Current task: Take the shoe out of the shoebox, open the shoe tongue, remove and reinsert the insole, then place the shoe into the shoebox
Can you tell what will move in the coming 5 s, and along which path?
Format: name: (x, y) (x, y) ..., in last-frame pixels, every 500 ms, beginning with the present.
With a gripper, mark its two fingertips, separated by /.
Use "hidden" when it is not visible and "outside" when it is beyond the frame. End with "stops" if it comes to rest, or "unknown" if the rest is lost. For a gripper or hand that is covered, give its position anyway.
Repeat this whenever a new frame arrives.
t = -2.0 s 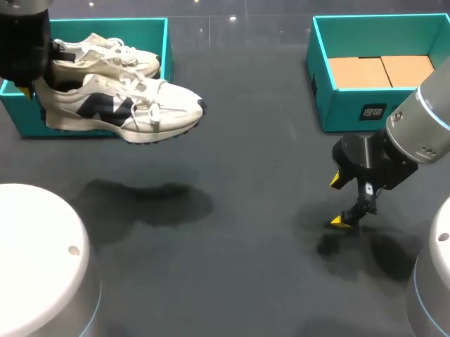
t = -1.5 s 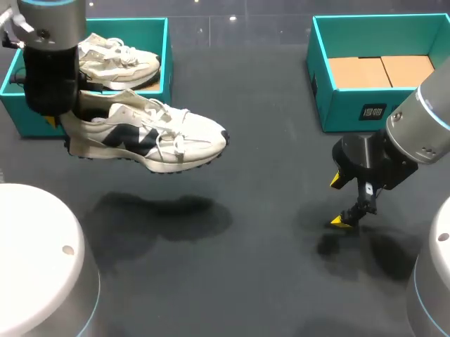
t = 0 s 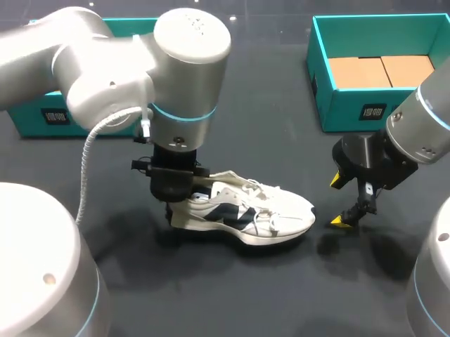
white sneaker with black logo: (241, 210) (246, 212) (250, 219) (251, 222) stops
robot's left gripper: (170, 200)/(162, 199) (179, 202)/(171, 202) (182, 210)/(175, 209) (187, 215)/(179, 215) (196, 217)/(175, 215) (208, 199)/(167, 203) (173, 179)/(131, 195) (162, 176)/(123, 198) (153, 172)/(125, 202) (155, 184)/(135, 215) (148, 191)/(136, 222)

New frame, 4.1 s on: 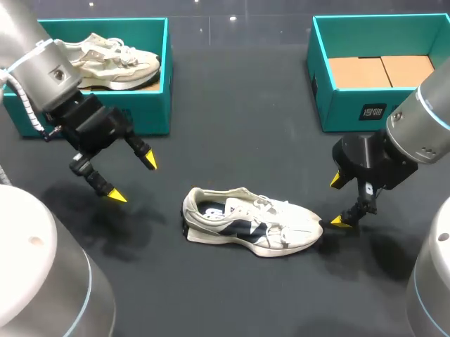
robot's left gripper: (151, 171)/(125, 201) (154, 188)/(135, 220) (147, 192)/(136, 223) (143, 194)/(133, 224) (139, 195)/(130, 224) (145, 197)/(136, 226) (160, 197)/(152, 227) (174, 197)/(166, 228) (187, 198)/(178, 228) (195, 200)/(186, 230) (200, 202)/(192, 232)

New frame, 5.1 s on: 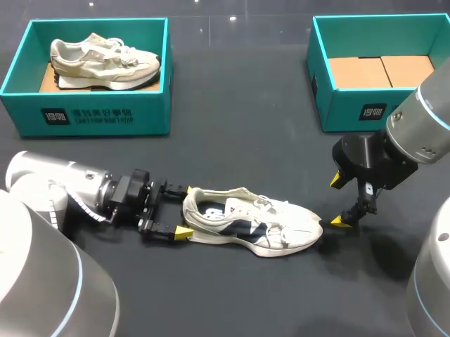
robot's left gripper: (201, 202)/(193, 232) (210, 204)/(201, 233) (216, 204)/(207, 234) (220, 206)/(211, 234) (219, 208)/(212, 236) (216, 213)/(213, 242) stops
robot's right gripper: (335, 224)/(334, 190) (335, 224)/(334, 190) (335, 224)/(334, 190) (335, 224)/(334, 190) (335, 224)/(334, 190) (335, 224)/(334, 190) (335, 224)/(334, 190) (335, 224)/(334, 190) (332, 219)/(333, 185) (303, 202)/(320, 175) (277, 198)/(311, 181)

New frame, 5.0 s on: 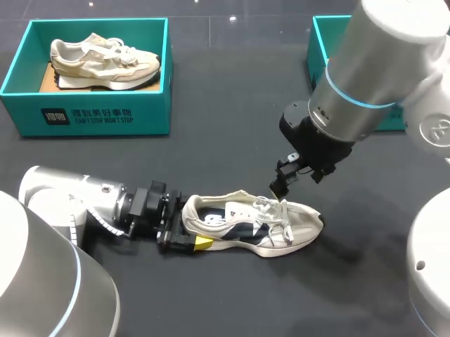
robot's right gripper: (277, 198)/(311, 181) (260, 198)/(298, 183) (228, 195)/(271, 186) (218, 198)/(260, 189) (217, 205)/(256, 194) (220, 210)/(257, 197) (220, 218)/(256, 205) (229, 220)/(265, 206) (242, 215)/(278, 202) (247, 211)/(285, 199) (252, 206)/(284, 195)

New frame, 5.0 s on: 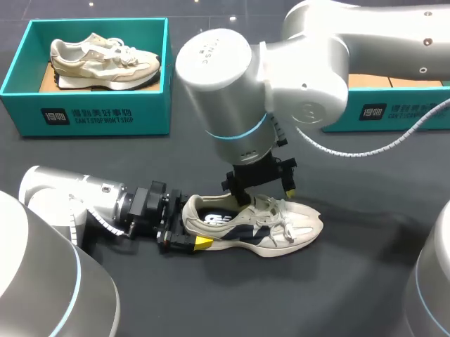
robot's right gripper: (252, 206)/(284, 195) (255, 211)/(274, 206) (256, 212)/(271, 210) (267, 211)/(268, 211) (280, 205)/(281, 205) (290, 205)/(291, 205) (294, 210)/(295, 210) (300, 215)/(301, 215) (301, 216)/(320, 214) (303, 202)/(336, 196) (294, 181)/(327, 161)

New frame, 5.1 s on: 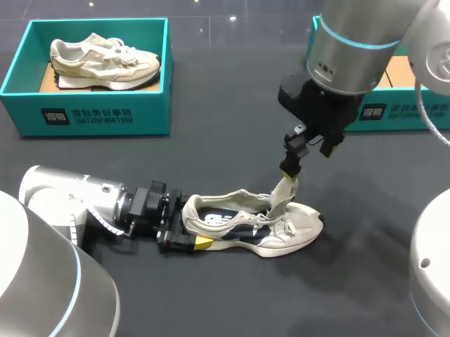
robot's right gripper: (289, 179)/(320, 156) (265, 180)/(278, 157) (251, 176)/(251, 175) (240, 181)/(240, 181) (221, 187)/(221, 187) (217, 194)/(217, 194) (218, 209)/(218, 209) (225, 213)/(225, 212) (239, 214)/(239, 214) (246, 212)/(246, 212) (246, 216)/(246, 216)

